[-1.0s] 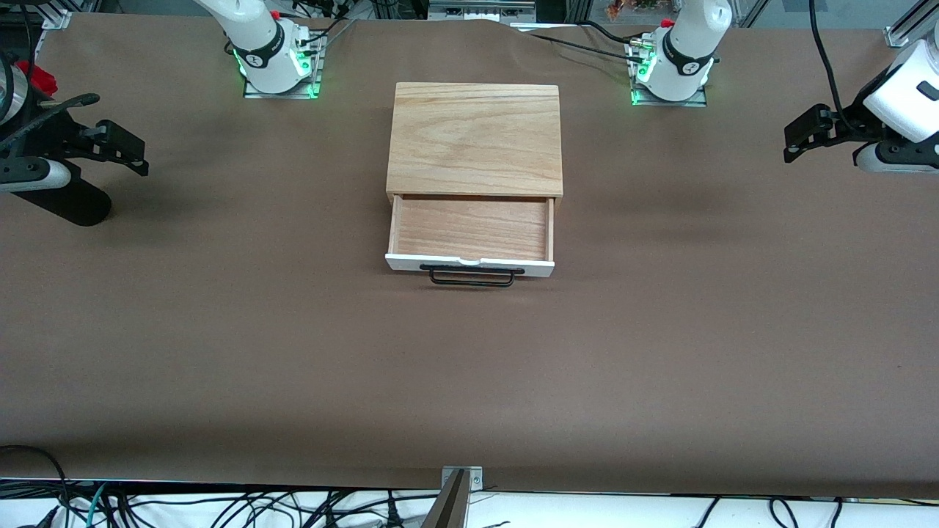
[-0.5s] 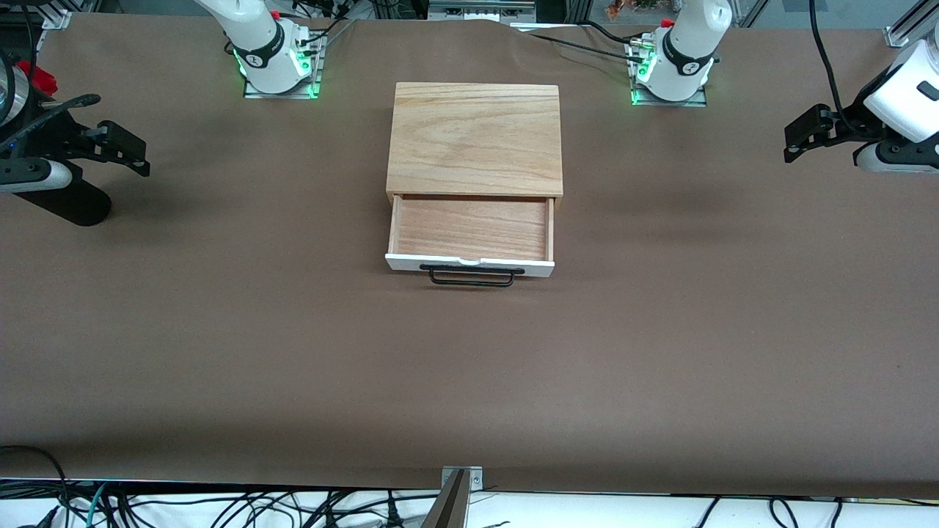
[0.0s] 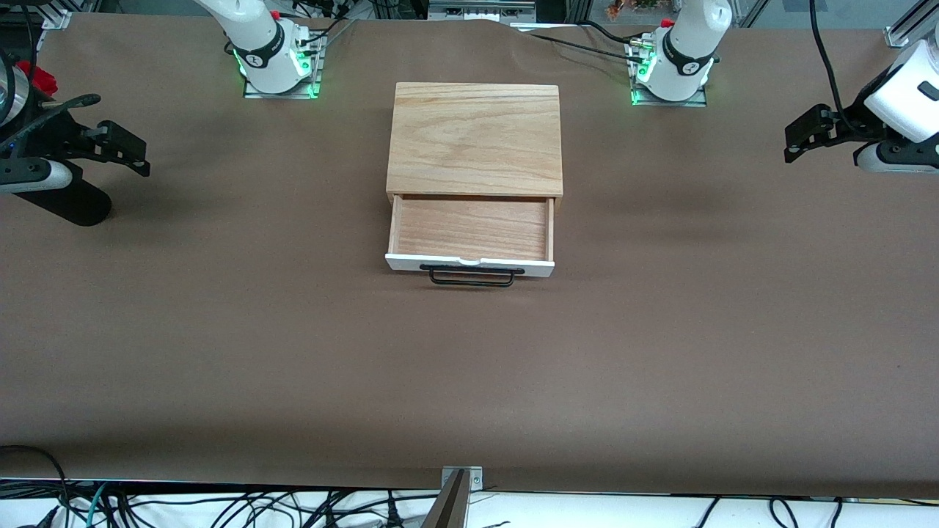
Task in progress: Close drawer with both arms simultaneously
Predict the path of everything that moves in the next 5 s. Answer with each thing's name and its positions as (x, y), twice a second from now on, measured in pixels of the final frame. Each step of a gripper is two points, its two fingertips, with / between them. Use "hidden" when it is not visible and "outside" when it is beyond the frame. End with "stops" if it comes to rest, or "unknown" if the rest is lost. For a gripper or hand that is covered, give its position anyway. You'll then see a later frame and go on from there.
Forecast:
robot's left gripper: (787, 157)/(851, 159) (787, 157)/(851, 159) (787, 157)/(851, 159) (779, 153)/(843, 156) (777, 149)/(842, 152) (746, 160)/(808, 165) (687, 195)/(741, 206) (618, 225)/(666, 240) (562, 254)/(606, 270) (530, 274)/(570, 290) (517, 277)/(556, 287)
robot's right gripper: (84, 177)/(145, 172) (85, 177)/(146, 172) (86, 178)/(146, 174) (86, 182)/(144, 179) (96, 197)/(153, 194) (91, 202)/(150, 198) (188, 211)/(232, 199) (292, 263)/(328, 252) (349, 290)/(382, 281) (377, 285)/(410, 276) (390, 285)/(423, 276)

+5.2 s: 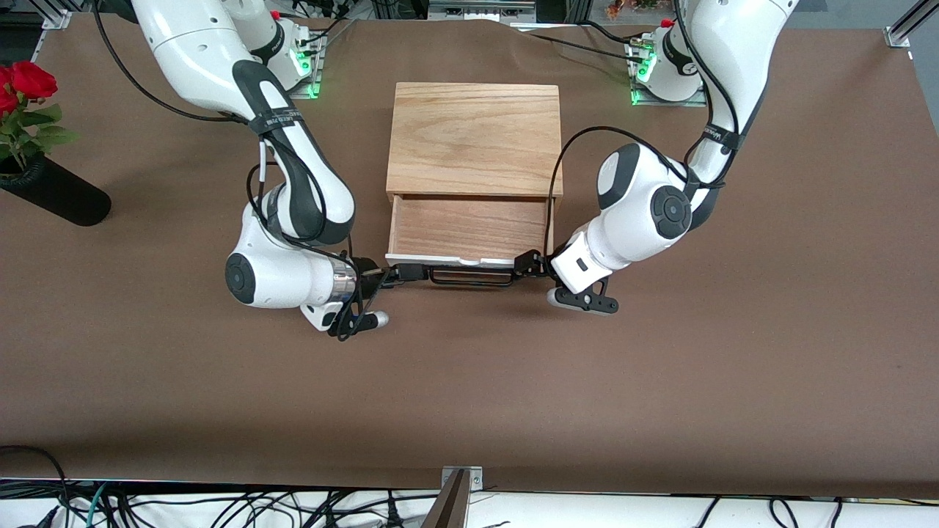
wooden drawer with white front: (471, 235) (471, 235) (471, 228) (472, 215) (472, 200) (473, 190) (474, 180) stops
robot's left gripper: (515, 276)/(553, 284) (511, 272)/(549, 279) (503, 266)/(541, 271) (506, 246)/(544, 249) (508, 233)/(546, 236) (510, 222)/(549, 225) (514, 210)/(552, 213) (516, 207)/(554, 209) (521, 217)/(561, 218) (579, 249)/(621, 247) (680, 268)/(729, 261)
robot's right gripper: (392, 283)/(424, 275) (393, 279)/(425, 272) (394, 272)/(426, 264) (394, 255)/(425, 247) (390, 238)/(421, 229) (388, 224)/(419, 216) (385, 213)/(416, 204) (361, 233)/(393, 224) (278, 269)/(316, 259) (143, 221)/(198, 210) (107, 191)/(166, 181)

